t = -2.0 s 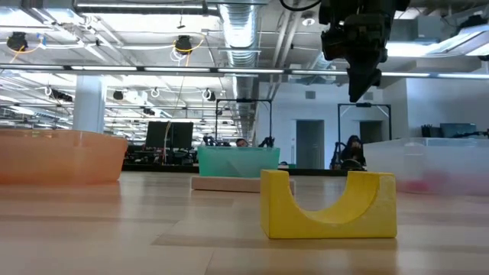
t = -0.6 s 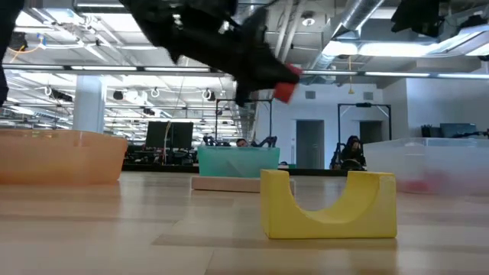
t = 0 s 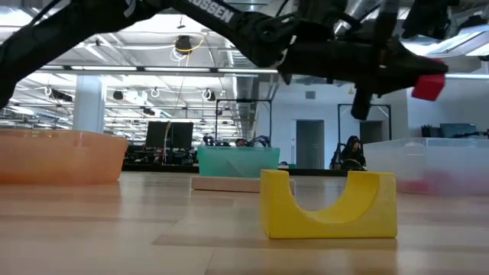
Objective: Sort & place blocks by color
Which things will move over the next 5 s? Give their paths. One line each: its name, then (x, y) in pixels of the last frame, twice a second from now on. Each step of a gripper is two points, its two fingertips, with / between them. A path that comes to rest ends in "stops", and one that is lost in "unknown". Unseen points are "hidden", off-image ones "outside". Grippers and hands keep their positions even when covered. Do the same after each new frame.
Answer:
red cube block: (430, 80) (429, 97) (418, 176) stops
small yellow block: hidden hidden hidden hidden hidden hidden hidden hidden (263, 107) (200, 129) (122, 157)
robot's left gripper: (440, 70)/(441, 69) (439, 83)/(446, 74) (429, 90)/(444, 70) (330, 89)/(338, 81) (240, 69)/(245, 63) (203, 50)/(209, 41) (195, 57)/(201, 50) (185, 60)/(190, 55) (142, 49)/(149, 46) (139, 51)/(147, 46) (136, 54)/(143, 50)
robot's right gripper: (403, 27)/(403, 38) (404, 28)/(403, 37) (404, 28)/(403, 37) (383, 43)/(385, 49) (368, 107)/(378, 110) (373, 163)/(380, 160) (375, 176)/(378, 172) (381, 178)/(382, 176) (291, 129)/(294, 133) (158, 31)/(160, 40) (78, 72)/(87, 84)

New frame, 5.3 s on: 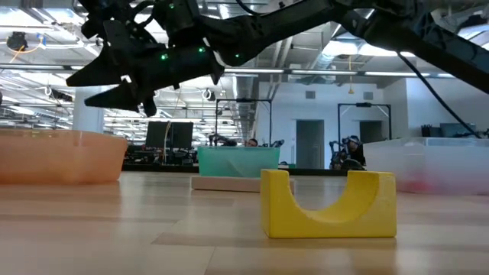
robot's left gripper: (135, 54)/(142, 50) (139, 52)/(144, 45) (81, 46)/(76, 24) outside outside outside outside (52, 116)/(61, 116) (24, 129)/(48, 131) (112, 100)/(128, 91) (160, 85)/(164, 76)
robot's right gripper: (73, 79)/(90, 100) (144, 69)/(153, 94) (272, 41)/(261, 69) (277, 52)/(266, 78) (272, 65)/(261, 89) (272, 66)/(261, 89) (271, 65)/(261, 89) (269, 65)/(261, 89) (264, 70)/(260, 92) (317, 35)/(303, 72) outside

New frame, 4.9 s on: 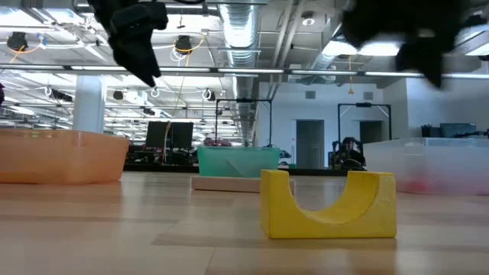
flat red block: hidden hidden hidden hidden (410, 79) (411, 122) (439, 144) (434, 184) stops
long natural wood block: (243, 185) (243, 185) (243, 185) (243, 185) (243, 185) (243, 185) (243, 185) (243, 185) (243, 185) (243, 185) (241, 160)
robot's left gripper: (152, 86)/(157, 77) (175, 82)/(179, 70) (173, 84)/(179, 70) (172, 84)/(180, 70) (179, 79)/(188, 64) (169, 86)/(180, 69) (174, 82)/(184, 64) (197, 80)/(198, 57) (233, 142)/(218, 130) (240, 184)/(225, 185) (231, 191)/(228, 192)
robot's right gripper: (443, 54)/(435, 89) outside outside outside (406, 78)/(408, 81) (412, 123)/(409, 122) (450, 148)/(437, 148) (456, 127)/(436, 131) (435, 77)/(426, 91) (443, 71)/(433, 84) (443, 73)/(434, 86)

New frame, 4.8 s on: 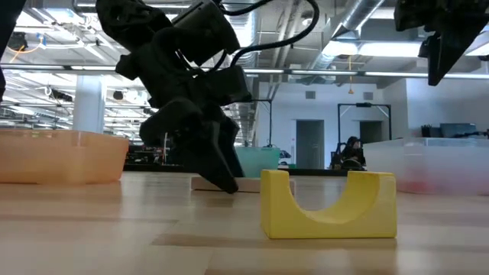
long natural wood block: (243, 185) (239, 123) (230, 127) (236, 151) (243, 166) stops
robot's left gripper: (239, 186)/(231, 192) (235, 129)/(235, 127) (217, 127)/(218, 127) (231, 130)/(231, 129) (228, 126)/(232, 123) (204, 73)/(208, 60) (143, 37)/(139, 8) (130, 58)/(117, 28) (135, 65)/(119, 36) (136, 64)/(120, 35) (140, 64)/(126, 37)
robot's right gripper: (443, 73)/(434, 86) (438, 72)/(434, 85) (399, 63)/(399, 77) (396, 63)/(398, 77) (391, 61)/(393, 75) (361, 11)/(349, 36) outside/(327, 33) (386, 82)/(328, 128) (335, 147)/(311, 163) (393, 169)/(350, 179) (400, 202)/(356, 200)

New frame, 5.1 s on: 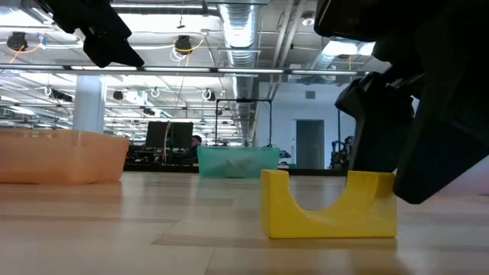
yellow arch block: (329, 205) (288, 155) (248, 105) (201, 75) (124, 124) (58, 167) stops
robot's left gripper: (140, 64)/(128, 38) (144, 64)/(135, 39) (143, 62)/(135, 35) outside outside outside outside outside outside (152, 15)/(152, 15) (135, 48)/(135, 48)
robot's right gripper: (398, 199)/(352, 197) (390, 253)/(341, 231) (355, 183)/(338, 181) (205, 82)/(209, 88) (81, 75)/(90, 82) (71, 100)/(101, 120) (153, 73)/(171, 89) (256, 56)/(260, 64) (321, 14)/(321, 15) (359, 30)/(359, 30) (378, 58)/(378, 58)

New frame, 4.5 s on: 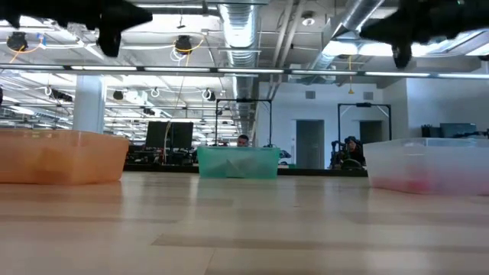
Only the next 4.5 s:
robot's left gripper: (152, 15)/(152, 15) (135, 48)/(135, 48) (133, 73)/(133, 73) stops
robot's right gripper: (359, 30)/(359, 30) (378, 58)/(378, 58) (382, 87)/(382, 87) (382, 87)/(381, 89) stops

